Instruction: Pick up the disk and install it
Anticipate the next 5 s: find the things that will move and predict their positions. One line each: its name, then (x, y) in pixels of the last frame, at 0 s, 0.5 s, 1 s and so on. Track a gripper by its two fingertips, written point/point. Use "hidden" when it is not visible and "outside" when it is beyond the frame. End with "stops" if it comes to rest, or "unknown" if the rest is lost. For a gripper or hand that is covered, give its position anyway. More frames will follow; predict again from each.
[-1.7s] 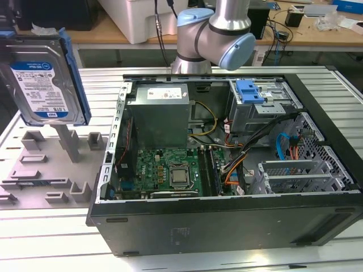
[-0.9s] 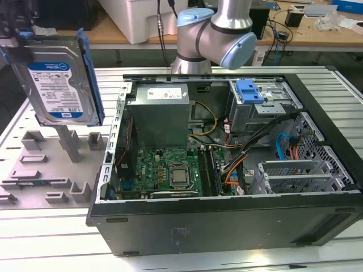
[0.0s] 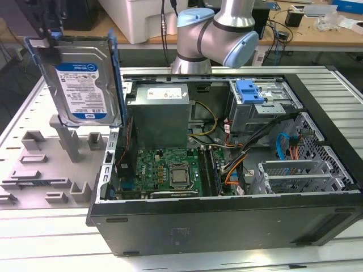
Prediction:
hard disk in blue caddy: (81, 80) (94, 81) (117, 82) (146, 83) (162, 84) (177, 85) (192, 85) (209, 87) (228, 88) (246, 90) (262, 92)
gripper: (62, 56)/(55, 64) (78, 57)/(72, 65) (98, 57)/(94, 65) (127, 57)/(124, 65) (146, 58)/(145, 66) (164, 58)/(164, 66) (179, 59)/(180, 67) (196, 60)/(199, 68) (209, 61)/(212, 69) (228, 62)/(233, 70) (243, 63)/(249, 71)

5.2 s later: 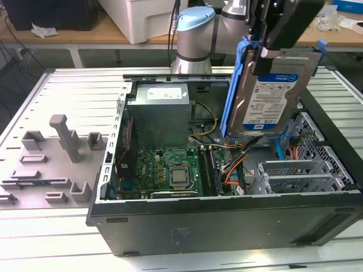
hard disk in blue caddy: (269, 92) (279, 94) (284, 94) (284, 94) (284, 94) (284, 94) (284, 94) (284, 94) (286, 95) (292, 98) (298, 100)
gripper: (252, 64)/(259, 72) (265, 66)/(273, 74) (268, 66)/(276, 75) (268, 66)/(276, 75) (268, 66)/(276, 75) (268, 66)/(276, 75) (268, 66)/(276, 75) (268, 66)/(276, 75) (268, 67)/(277, 76) (271, 70)/(279, 80) (280, 74)/(290, 83)

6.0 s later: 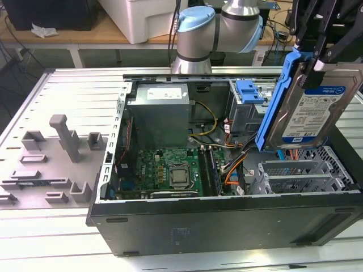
hard disk in blue caddy: (310, 105) (317, 105) (320, 106) stops
gripper: (297, 75)/(308, 84) (302, 75)/(313, 84) (306, 76)/(317, 86) (306, 76)/(317, 86) (305, 76)/(316, 86) (305, 75)/(315, 85) (305, 75)/(313, 85) (305, 75)/(313, 85) (304, 74)/(313, 85) (305, 76)/(314, 86) (306, 77)/(315, 89)

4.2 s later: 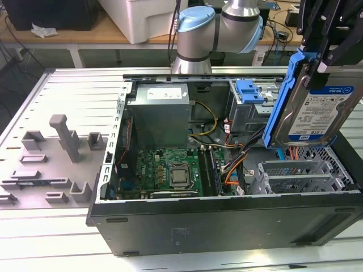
hard disk in blue caddy: (318, 105) (319, 107) (320, 108) (321, 109) (322, 111) (323, 111) (323, 113) (323, 115) (323, 117) (323, 119) (323, 121)
gripper: (303, 74)/(313, 85) (305, 76)/(314, 87) (306, 77)/(316, 89) (307, 78)/(317, 90) (310, 79)/(320, 91) (309, 81)/(319, 92) (309, 81)/(319, 93) (310, 84)/(320, 96) (310, 86)/(321, 99) (310, 89)/(320, 101) (311, 92)/(321, 104)

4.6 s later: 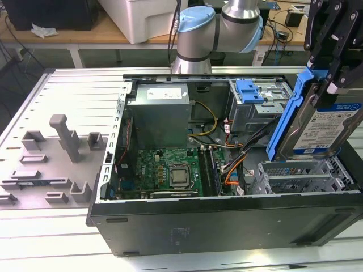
hard disk in blue caddy: (323, 120) (323, 121) (322, 123) (321, 124) (321, 125) (320, 126) (320, 126) (319, 128) (318, 128) stops
gripper: (310, 89)/(320, 102) (311, 92)/(321, 105) (310, 94)/(320, 107) (309, 95)/(319, 107) (309, 96)/(319, 109) (308, 97)/(318, 110) (308, 98)/(317, 111) (307, 99)/(317, 112) (306, 100)/(316, 113) stops

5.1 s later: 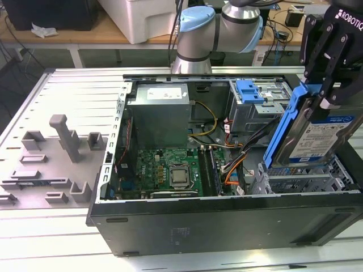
gripper: (305, 102)/(315, 115) (305, 103)/(314, 116) (305, 104)/(314, 117) (305, 105)/(314, 118) (305, 106)/(314, 119) (305, 107)/(314, 120) (305, 108)/(314, 121) (304, 109)/(313, 122) (304, 110)/(313, 123) stops

